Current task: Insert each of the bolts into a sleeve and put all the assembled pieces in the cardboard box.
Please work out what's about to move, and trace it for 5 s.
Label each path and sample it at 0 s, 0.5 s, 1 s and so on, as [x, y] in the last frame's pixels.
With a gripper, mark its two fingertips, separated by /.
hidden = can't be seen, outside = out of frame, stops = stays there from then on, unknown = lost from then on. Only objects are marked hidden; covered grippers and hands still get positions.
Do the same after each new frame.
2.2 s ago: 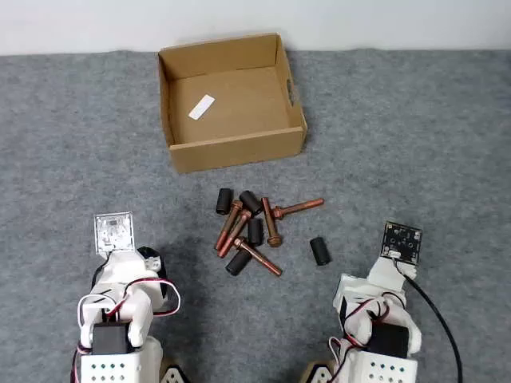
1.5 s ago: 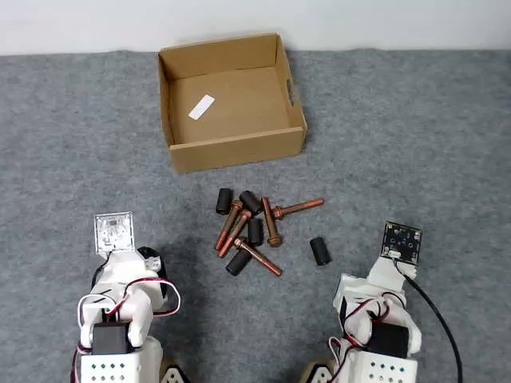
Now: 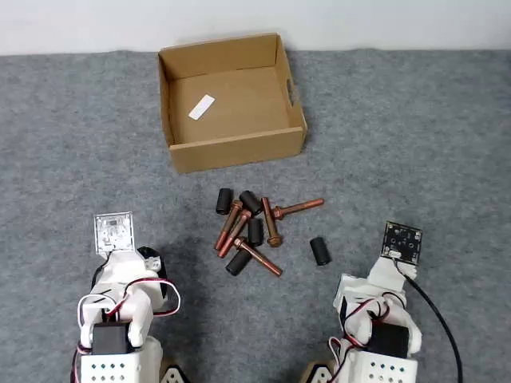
left gripper: [141, 250]/[148, 250] [141, 250]/[148, 250] [141, 250]/[148, 250] [141, 250]/[148, 250] [141, 250]/[148, 250] [141, 250]/[148, 250] [141, 250]/[148, 250] [141, 250]/[148, 250] [141, 250]/[148, 250] [130, 228]/[137, 228] [158, 217]/[167, 219]
right gripper: [354, 282]/[360, 284] [356, 266]/[362, 266] [351, 245]/[364, 244] [330, 241]/[350, 238] [308, 247]/[331, 240] [310, 254]/[331, 248] [313, 252]/[327, 247] [317, 243]/[331, 238] [344, 234]/[359, 230] [386, 229]/[401, 229] [394, 229]/[409, 230]

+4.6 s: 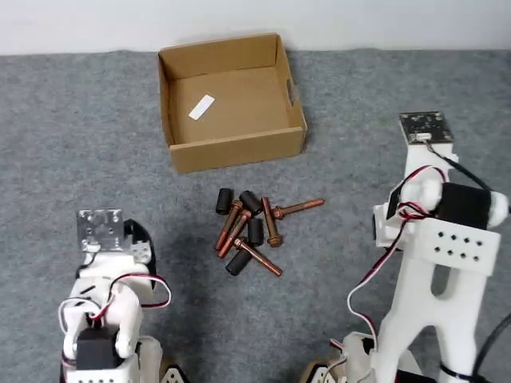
black sleeve: hidden hidden hidden hidden hidden hidden hidden hidden [374, 246] [293, 247] [252, 262]
copper bolt: [229, 224] [229, 224] [229, 224] [229, 224] [227, 223] [222, 222] [218, 209] [207, 204] [194, 210] [190, 220] [207, 221]
left gripper: [127, 223]/[134, 223] [166, 215]/[176, 218] [209, 201]/[226, 209] [221, 207]/[237, 215] [224, 209]/[240, 217] [221, 210]/[235, 216] [218, 195]/[230, 201] [205, 193]/[218, 198] [188, 204]/[203, 208] [179, 211]/[196, 215] [189, 209]/[208, 212]
right gripper: [393, 228]/[408, 229] [394, 229]/[410, 230] [391, 235]/[406, 236] [391, 235]/[406, 236] [391, 235]/[406, 236] [391, 235]/[406, 236] [399, 237]/[414, 237] [392, 243]/[408, 243] [365, 248]/[383, 247] [283, 254]/[303, 248] [242, 267]/[261, 258]

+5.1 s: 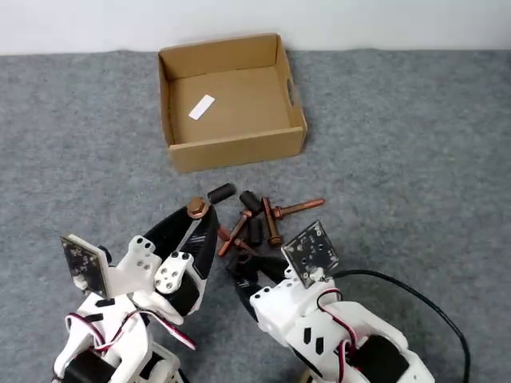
black sleeve: [244, 265] [243, 263] [247, 258] [244, 252] [249, 244] [266, 234] [262, 192] [242, 130] [229, 105] [228, 124] hidden
copper bolt: [210, 221] [228, 230] [228, 230] [235, 237] [246, 238] [265, 227] [261, 186] [242, 124] [229, 100] [227, 120] hidden
left gripper: [191, 208]/[210, 211] [209, 215]/[229, 221] [209, 215]/[229, 221] [217, 225]/[235, 233] [207, 226]/[223, 233] [173, 212]/[183, 215] [153, 215]/[161, 217] [142, 229]/[149, 230] [136, 238]/[142, 239] stops
right gripper: [234, 270]/[253, 260] [233, 268]/[252, 256] [237, 263]/[255, 249] [236, 256]/[252, 240] [241, 248]/[257, 233] [258, 238]/[276, 225] [253, 197]/[271, 187] [234, 135]/[251, 127] [222, 109]/[237, 103] [222, 129]/[239, 121] [224, 131]/[244, 121]

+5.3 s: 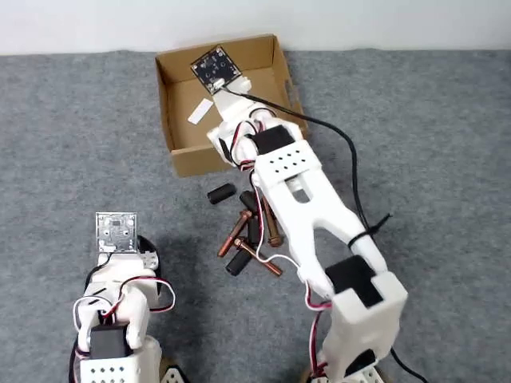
left gripper: [136, 238]/[142, 239] [136, 238]/[142, 239] [136, 238]/[142, 239] [136, 238]/[142, 239] [136, 238]/[142, 239] [136, 238]/[142, 239] [138, 236]/[144, 237] [147, 229]/[155, 230] [156, 221]/[166, 223] [179, 218]/[190, 222] [204, 216]/[218, 222]
right gripper: [223, 128]/[244, 117] [229, 157]/[249, 146] [237, 188]/[256, 177] [242, 204]/[259, 193] [244, 203]/[257, 194] [242, 184]/[256, 174] [254, 175]/[268, 167] [320, 210]/[335, 208] [386, 246]/[401, 249] [402, 258]/[418, 263] [406, 264]/[422, 270]

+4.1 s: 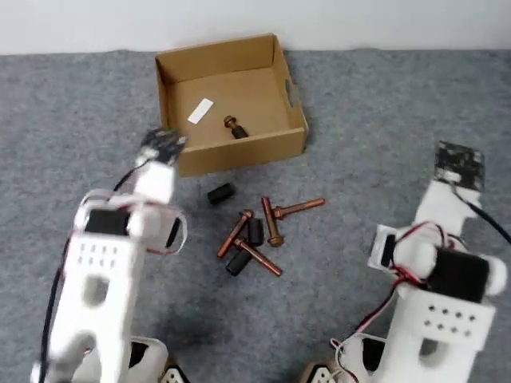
black sleeve: hidden hidden hidden hidden hidden hidden hidden [414, 261] [339, 246] [271, 243] [232, 251]
copper bolt: [235, 233] [235, 233] [235, 233] [235, 233] [234, 232] [239, 215] hidden hidden hidden [189, 236] [185, 233]
left gripper: [158, 219]/[168, 222] [184, 218]/[196, 222] [209, 216]/[224, 222] [235, 214]/[252, 223] [236, 218]/[248, 225] [241, 203]/[252, 209] [235, 209]/[246, 216] [225, 223]/[238, 229] [196, 217]/[212, 224] [173, 212]/[191, 220] [168, 208]/[188, 218]
right gripper: [399, 253]/[414, 258] [403, 259]/[418, 264] [407, 265]/[422, 271] [411, 271]/[426, 278] [411, 271]/[426, 278] [411, 271]/[426, 278] [408, 266]/[425, 272] [404, 260]/[424, 264] [329, 250]/[349, 247] [262, 249]/[281, 239] [224, 258]/[241, 243]

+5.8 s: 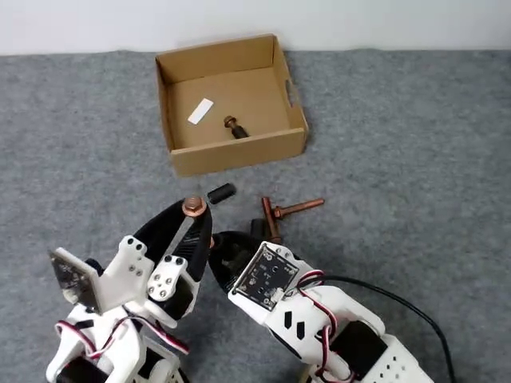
copper bolt: [202, 223] [205, 219] [206, 221] [211, 228] [215, 235] [220, 242] [232, 184] [244, 126] [253, 80] hidden hidden
left gripper: [184, 203]/[205, 210] [188, 200]/[209, 206] [189, 203]/[210, 208] [189, 211]/[217, 224] [189, 220]/[224, 240] [189, 228]/[232, 255] [174, 233]/[203, 250] [158, 238]/[175, 246] [145, 242]/[152, 242] stops
right gripper: [212, 253]/[227, 236] [212, 252]/[228, 235] [212, 252]/[228, 235] [213, 252]/[228, 233] [214, 251]/[229, 231] [215, 251]/[229, 229] [227, 192]/[241, 177] [239, 133]/[253, 124] [249, 89]/[264, 85] [251, 104]/[270, 99] [252, 113]/[273, 107]

